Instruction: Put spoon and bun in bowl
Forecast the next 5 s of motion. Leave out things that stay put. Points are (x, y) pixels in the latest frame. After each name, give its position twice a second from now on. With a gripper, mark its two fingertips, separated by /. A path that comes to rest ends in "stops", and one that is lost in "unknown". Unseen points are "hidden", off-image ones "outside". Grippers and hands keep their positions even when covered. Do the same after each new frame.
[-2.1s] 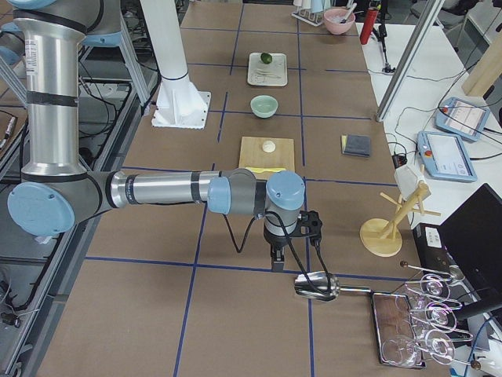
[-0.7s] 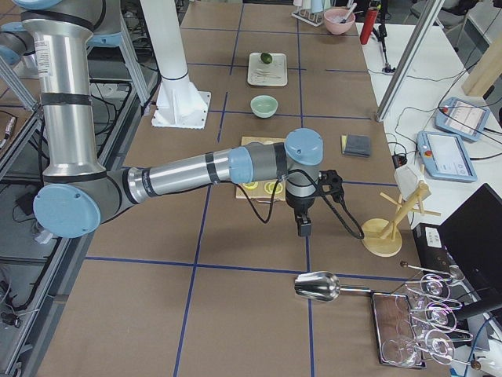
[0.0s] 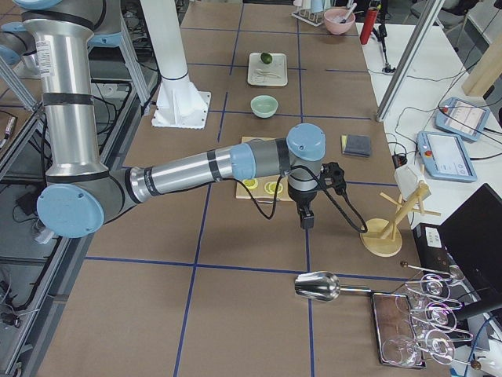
white spoon: (267, 75) (267, 75) (267, 75) (267, 75) (267, 75) (267, 75) (267, 75) (268, 75) (269, 81) (271, 86) (270, 94)
robot's left gripper: outside/(293, 2) (299, 26)/(291, 32) (290, 52)/(283, 58) (282, 64)/(277, 71) (277, 70)/(273, 76) (275, 72)/(272, 78) (275, 75)/(273, 78) (275, 75)/(275, 76) (278, 76)/(278, 77) (282, 85)/(282, 85) (274, 98)/(274, 98)

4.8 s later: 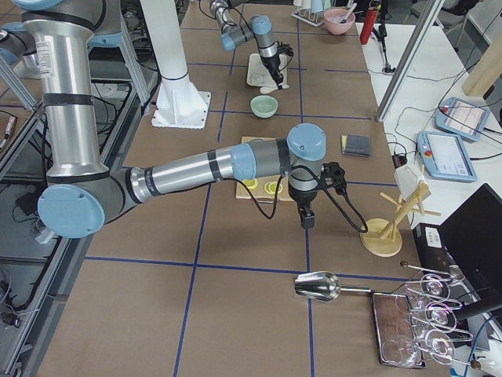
white spoon: (272, 89) (268, 102) (268, 103) (269, 102) hidden hidden hidden hidden hidden hidden hidden
white round bun: hidden (268, 146) hidden hidden hidden (268, 146) (268, 146) (268, 146) (268, 146) (269, 144) (270, 134)
robot's left gripper: (276, 94)/(277, 94) (272, 97)/(275, 100) (278, 78)/(278, 86) (308, 37)/(301, 47) outside/(304, 5) outside stops
robot's right gripper: (298, 199)/(305, 225) (299, 201)/(307, 227) (300, 199)/(307, 225) (299, 186)/(307, 210) (298, 163)/(308, 185) (286, 142)/(294, 161) (279, 130)/(283, 145) (273, 132)/(276, 145) (269, 137)/(272, 148) (269, 145)/(270, 147) (271, 135)/(271, 136)

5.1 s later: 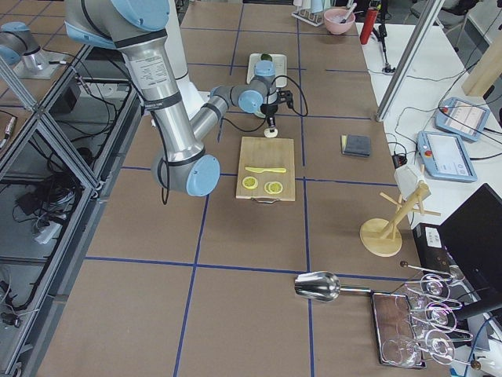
white round bun: (271, 133) (270, 115) (268, 105) (266, 108) stops
robot's right gripper: (271, 131)/(272, 133) (271, 103)/(271, 104) (266, 106)/(266, 107) (266, 99)/(266, 108) (288, 100)/(292, 113) (317, 141)/(328, 158) (313, 196)/(325, 219) (289, 229)/(296, 256) (281, 236)/(286, 264) stops

